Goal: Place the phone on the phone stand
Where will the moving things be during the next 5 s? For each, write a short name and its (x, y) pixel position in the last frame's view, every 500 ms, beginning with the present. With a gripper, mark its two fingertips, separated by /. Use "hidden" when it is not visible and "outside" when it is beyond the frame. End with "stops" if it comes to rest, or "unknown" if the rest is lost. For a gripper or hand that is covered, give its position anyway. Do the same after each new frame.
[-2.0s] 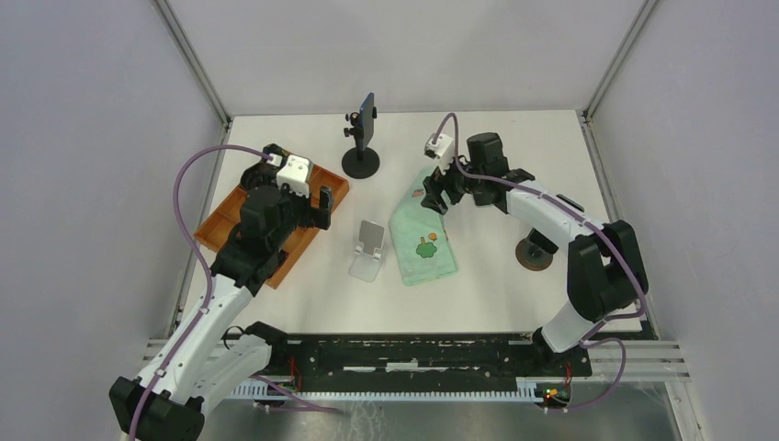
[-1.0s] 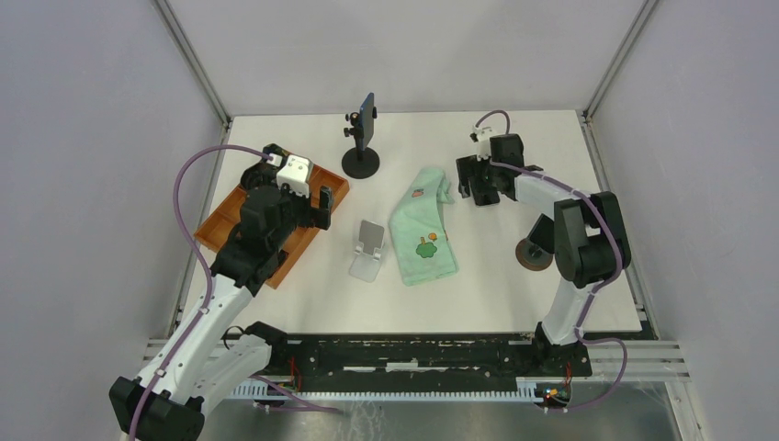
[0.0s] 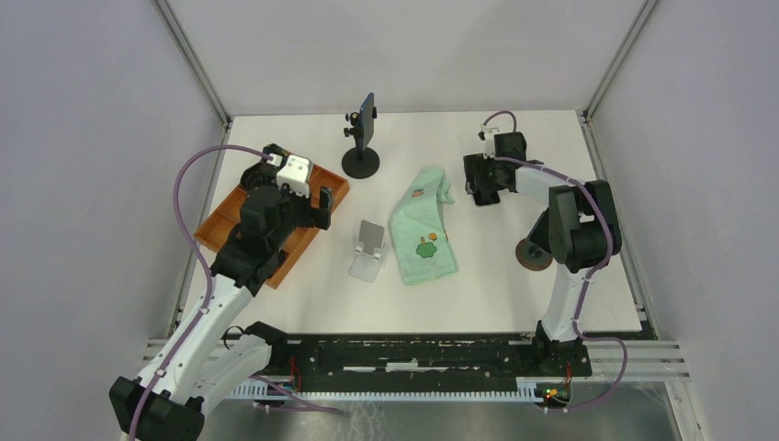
black phone: (481, 184) (481, 184) (482, 185) (484, 190) (474, 188) (461, 191) (456, 193) (456, 195) (456, 195) (450, 197) (427, 210)
robot's left gripper: (296, 187)/(331, 198) (296, 187)/(331, 198) (293, 187)/(328, 197) (306, 191)/(340, 200) (358, 200)/(381, 203) (414, 224)/(439, 227) (435, 215)/(460, 215) (444, 215)/(466, 214) (460, 212)/(464, 212) (453, 217)/(454, 217) (426, 230)/(427, 231)
robot's right gripper: (469, 188)/(498, 183) (472, 189)/(500, 183) (474, 188)/(497, 182) (476, 195)/(498, 189) (465, 191)/(485, 190) (454, 191)/(469, 191) (452, 197)/(464, 197) (453, 197)/(464, 197) (452, 199)/(464, 198) (452, 198)/(463, 195) (448, 217)/(458, 200)

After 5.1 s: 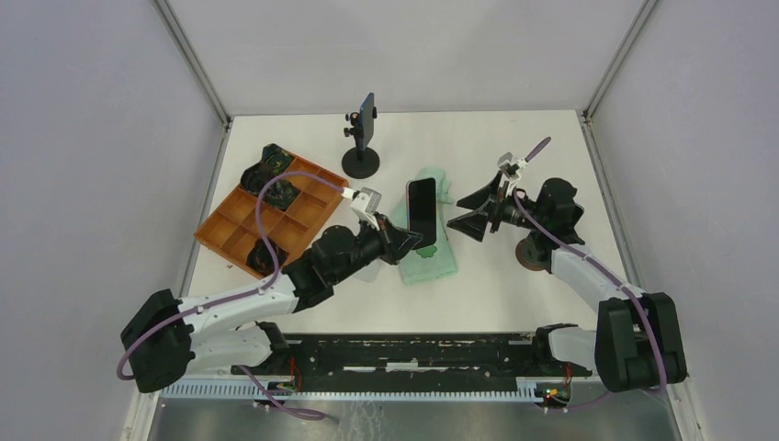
black phone: (421, 213) (419, 223) (426, 243) (422, 253) (420, 261) (420, 265) (416, 262) (393, 228) (375, 220) (372, 230) (374, 229)
robot's left gripper: (421, 234)/(422, 234) (416, 244)/(416, 244) (417, 262)/(417, 263) (413, 271)/(413, 272) (410, 277)/(410, 277) (409, 278)/(409, 280) (381, 239)/(400, 253) (310, 209)/(347, 223) (288, 218)/(327, 228) stops
robot's right gripper: (448, 222)/(457, 203) (433, 253)/(434, 227) (432, 263)/(430, 235) (434, 262)/(431, 234) (433, 255)/(431, 239) (433, 252)/(432, 249) (430, 250)/(430, 248) (408, 216)/(408, 213) (382, 209)/(382, 207) (377, 217)/(378, 215) (376, 217)/(381, 210)

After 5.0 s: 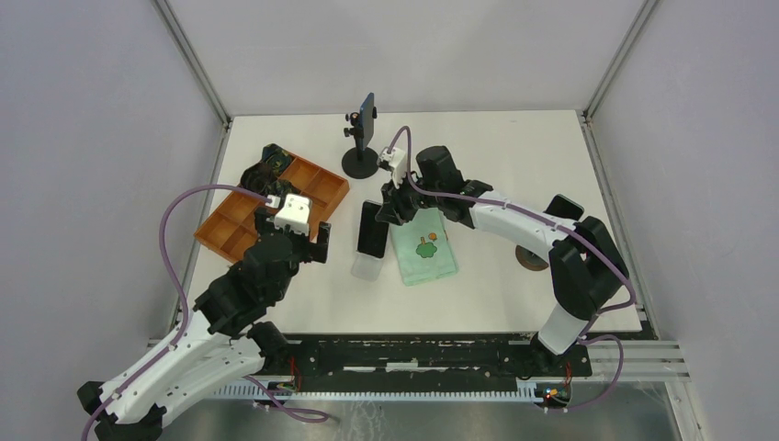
robot's left gripper: (285, 218)/(324, 227) (285, 217)/(324, 226) (285, 217)/(324, 226) (299, 202)/(336, 213) (337, 177)/(370, 194) (328, 178)/(362, 195) (323, 184)/(357, 201) stops
robot's right gripper: (376, 217)/(381, 210) (374, 226)/(388, 200) (411, 216)/(423, 181) (471, 191)/(494, 154) (487, 170)/(518, 129) (496, 155)/(536, 123) stops

